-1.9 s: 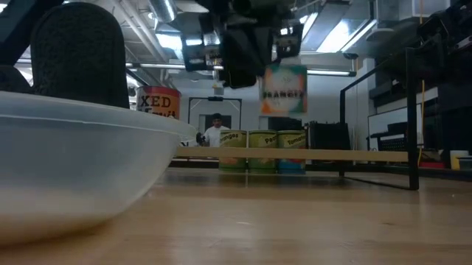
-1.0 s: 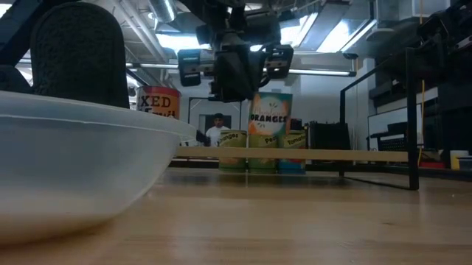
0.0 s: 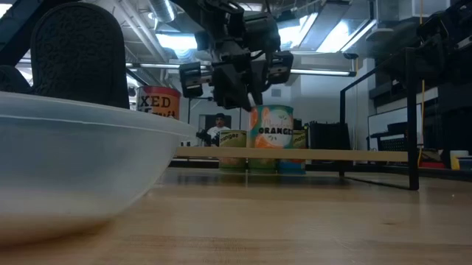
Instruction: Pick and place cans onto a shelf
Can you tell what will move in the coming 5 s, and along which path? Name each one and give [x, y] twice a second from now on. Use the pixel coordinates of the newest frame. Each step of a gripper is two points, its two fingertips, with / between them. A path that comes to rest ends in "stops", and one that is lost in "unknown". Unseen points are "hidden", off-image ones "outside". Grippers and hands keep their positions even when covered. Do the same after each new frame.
robot's left gripper: [247, 113]/[256, 112] [256, 76]/[264, 72] outside outside outside outside outside outside outside stops
robot's right gripper: [378, 64]/[375, 67] [378, 64]/[375, 67] [379, 64]/[375, 67] [379, 50]/[373, 56] outside/[381, 6] [325, 2]/[324, 12] [250, 48]/[253, 53] [222, 104]/[226, 106] [217, 125]/[221, 125] [221, 128]/[225, 128] [224, 134]/[228, 133]

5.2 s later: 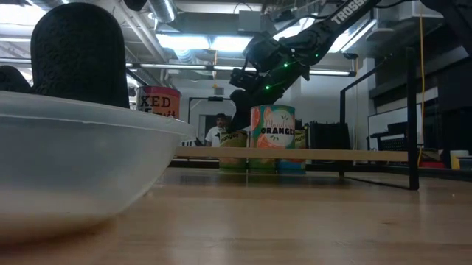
yellow-green oranges can: [233, 151] [236, 151] [237, 132] [248, 99] [264, 100] [266, 117] [266, 120] stops
robot's right gripper: [225, 133]/[228, 133] [226, 133]/[226, 133] [226, 111]/[226, 111] [248, 61]/[248, 61] [265, 80]/[265, 80] [267, 95]/[267, 95] [268, 96]/[267, 96] [270, 96]/[266, 97] [270, 83]/[266, 84] [268, 68]/[266, 68] [272, 94]/[271, 94]

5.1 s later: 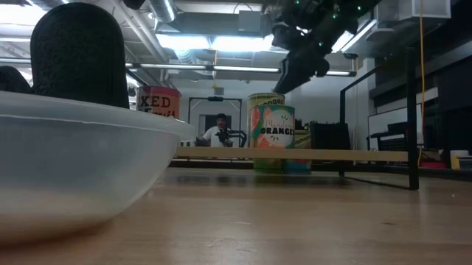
green pears can: [268, 152] [268, 152] [268, 152] [266, 152] [271, 152] [274, 122] [288, 90] [314, 82] [314, 109] [318, 121] [317, 124]
robot's right gripper: [272, 98]/[271, 98] [272, 114]/[271, 113] [271, 124]/[269, 123] [269, 136]/[267, 135] [268, 136]/[268, 136] [267, 117]/[267, 117] [282, 55]/[282, 55] [307, 52]/[307, 52] [305, 82]/[305, 82] [309, 99]/[309, 100] [308, 99]/[309, 99]

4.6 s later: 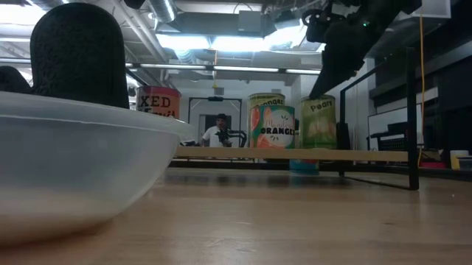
robot's right gripper: [309, 99]/[309, 99] [308, 98]/[308, 99] [307, 96]/[307, 98] [301, 77]/[301, 80] [327, 14]/[323, 24] outside outside outside outside outside outside

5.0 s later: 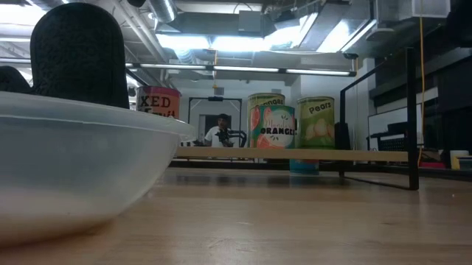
blue can with green stripe: hidden hidden hidden hidden hidden hidden hidden [437, 12] [388, 31] [450, 77] hidden

